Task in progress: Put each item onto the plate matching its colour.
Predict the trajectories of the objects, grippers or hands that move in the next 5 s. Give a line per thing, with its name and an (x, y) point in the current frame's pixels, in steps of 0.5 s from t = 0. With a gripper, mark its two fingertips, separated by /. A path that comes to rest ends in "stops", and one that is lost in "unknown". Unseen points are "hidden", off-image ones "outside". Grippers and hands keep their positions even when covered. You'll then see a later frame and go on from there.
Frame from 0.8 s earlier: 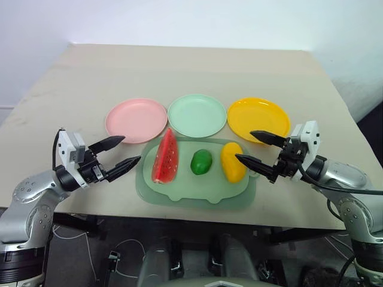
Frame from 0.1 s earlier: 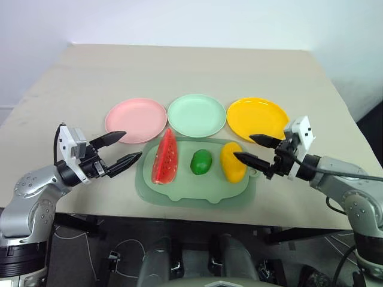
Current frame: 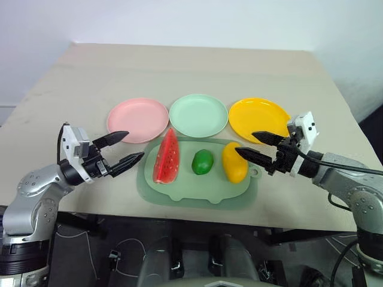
yellow mango: (233, 162) (233, 162) (229, 163) (227, 163) (244, 141) (261, 119) (267, 120) stops
green lime: (201, 162) (201, 162) (201, 162) (201, 162) (201, 162) (200, 162) (199, 162) (199, 162) (199, 162) (200, 162) (202, 141)
left gripper: (129, 132)/(145, 153) (140, 135)/(154, 155) (140, 135)/(154, 155) (140, 135)/(154, 155) (139, 136)/(154, 156) (138, 137)/(153, 157) (135, 138)/(150, 158) (135, 138)/(150, 157) (137, 136)/(151, 155) stops
right gripper: (251, 133)/(235, 148) (253, 148)/(234, 157) (242, 152)/(224, 160) (235, 155)/(218, 162) (250, 135)/(236, 139) (262, 113)/(250, 116) (263, 109)/(246, 113) (248, 119)/(228, 126) (221, 141)/(201, 149) (205, 154)/(186, 163) (203, 133)/(188, 141)

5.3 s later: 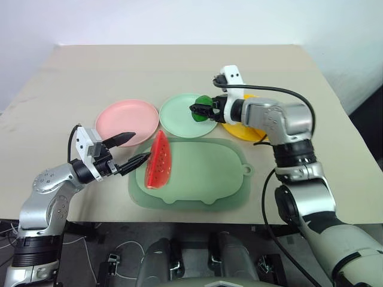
green lime: (202, 108) (191, 117) (191, 117) (195, 117) (201, 117) stops
red watermelon slice: (157, 162) (157, 162) (157, 162) (159, 162) (163, 160) (163, 160) (162, 161) (147, 140) (123, 103) (121, 103) (125, 109)
left gripper: (136, 133)/(151, 153) (132, 131)/(148, 150) (134, 128)/(149, 148) (131, 127)/(147, 146) (130, 124)/(149, 140) (145, 129)/(164, 143) (155, 146)/(171, 156) (142, 132)/(154, 139) (120, 99)/(129, 103) (119, 95)/(129, 99) (122, 93)/(137, 98)
right gripper: (203, 103)/(189, 108) (193, 109)/(178, 115) (199, 87)/(180, 94) (216, 115)/(199, 130) (228, 125)/(214, 146) (228, 130)/(213, 151) (229, 132)/(214, 152) (230, 131)/(214, 149) (230, 129)/(213, 147) (232, 127)/(215, 145) (235, 125)/(217, 143)

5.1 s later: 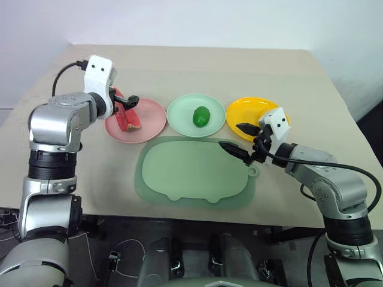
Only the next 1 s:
left gripper: (123, 93)/(139, 98) (130, 109)/(148, 122) (135, 123)/(153, 142)

